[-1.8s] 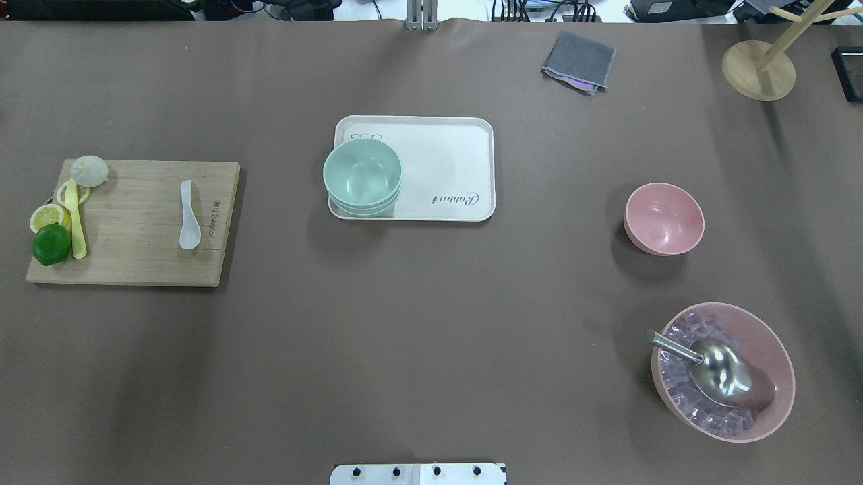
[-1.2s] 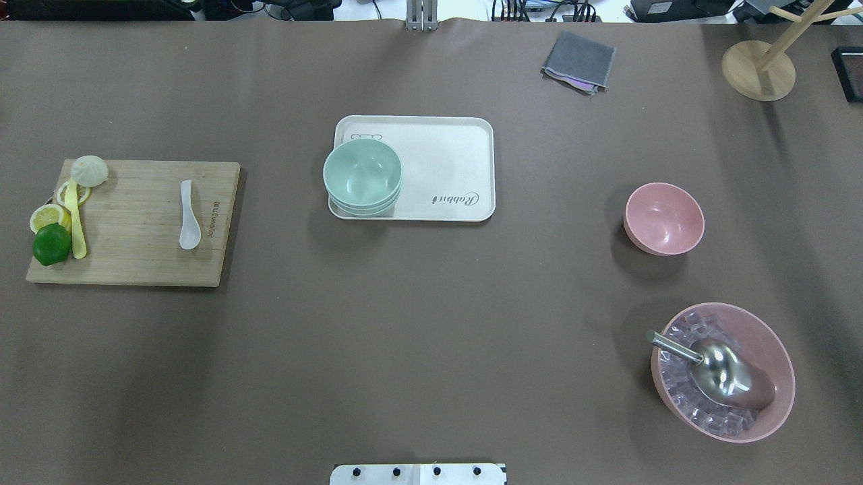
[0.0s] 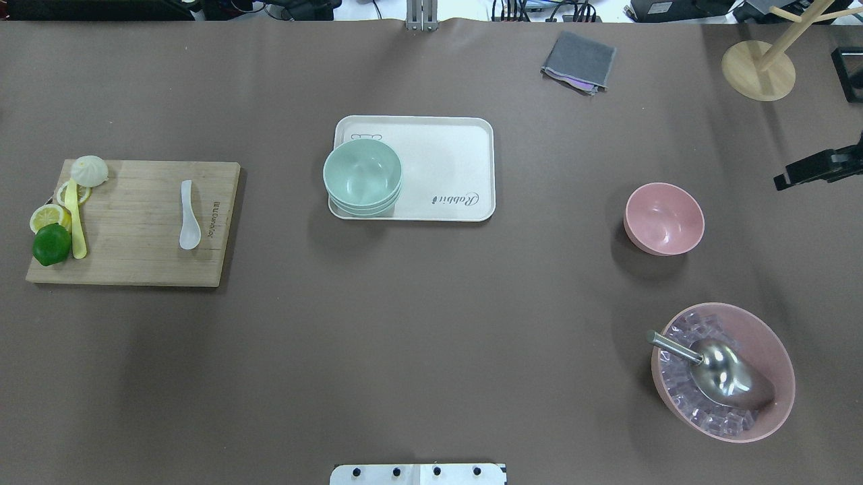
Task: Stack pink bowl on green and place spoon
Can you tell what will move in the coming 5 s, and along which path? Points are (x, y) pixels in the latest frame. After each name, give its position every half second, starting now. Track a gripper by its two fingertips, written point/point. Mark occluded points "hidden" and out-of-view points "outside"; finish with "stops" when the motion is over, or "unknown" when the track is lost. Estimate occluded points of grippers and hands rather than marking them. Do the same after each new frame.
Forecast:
small pink bowl: (663, 220) (663, 220) (662, 220) (629, 205) (568, 175) (507, 146) (454, 141) (358, 153) (355, 168) (358, 171) (362, 166)
robot's right gripper: (778, 184)/(824, 177) (699, 216)/(745, 215) (685, 217)/(719, 219) (687, 219)/(689, 219) (638, 183)/(640, 183) (556, 144)/(559, 145) (448, 152)/(450, 152) (392, 161)/(394, 162) (393, 177)/(395, 178) (396, 181)/(398, 182) (399, 175)/(401, 175)

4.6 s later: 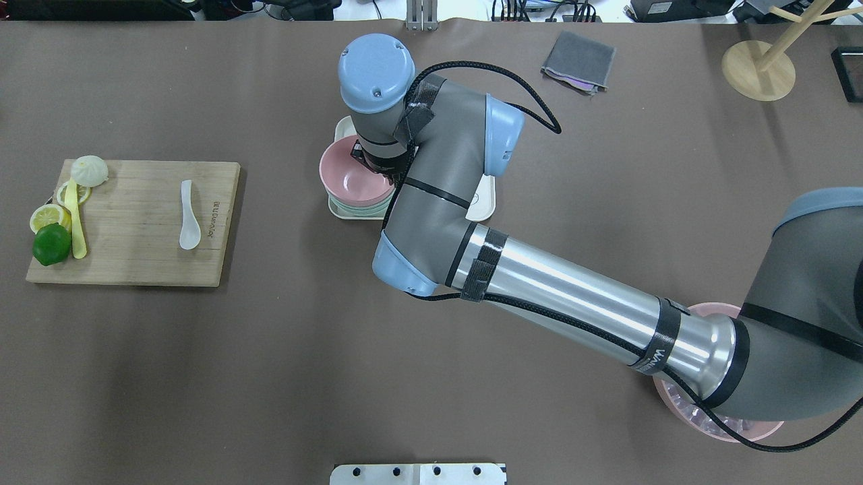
robot's left gripper: outside outside outside outside outside (49, 155)/(97, 150) (162, 187)/(207, 180) (178, 200)/(210, 196) (183, 201)/(202, 199) (184, 202)/(200, 200) (195, 197)/(203, 196)
robot's right gripper: (396, 181)/(398, 182) (400, 174)/(401, 174) (399, 171)/(402, 172) (388, 159)/(421, 171) (471, 139)/(521, 149) (606, 107)/(657, 103) (775, 102)/(824, 90) (841, 131)/outside (847, 132)/outside stops

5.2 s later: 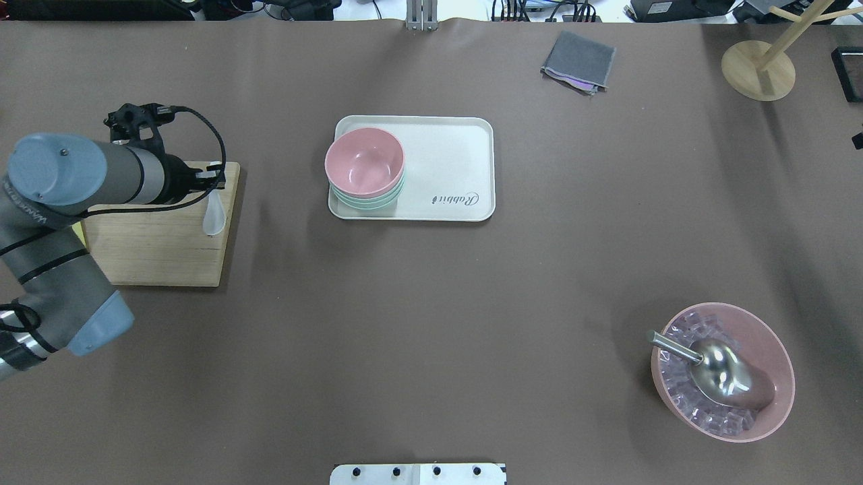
white soup spoon: (213, 205) (252, 182) (335, 151) (362, 156) stops
robot's left gripper: (213, 185)/(221, 184) (278, 145)/(286, 141) (334, 123)/(342, 119) (355, 143)/(363, 140) (355, 151)/(370, 145) (340, 154)/(383, 138) (278, 136)/(332, 134) (133, 93)/(190, 112) outside outside outside
robot's right gripper: (857, 143)/outside outside outside outside outside outside outside outside outside stops

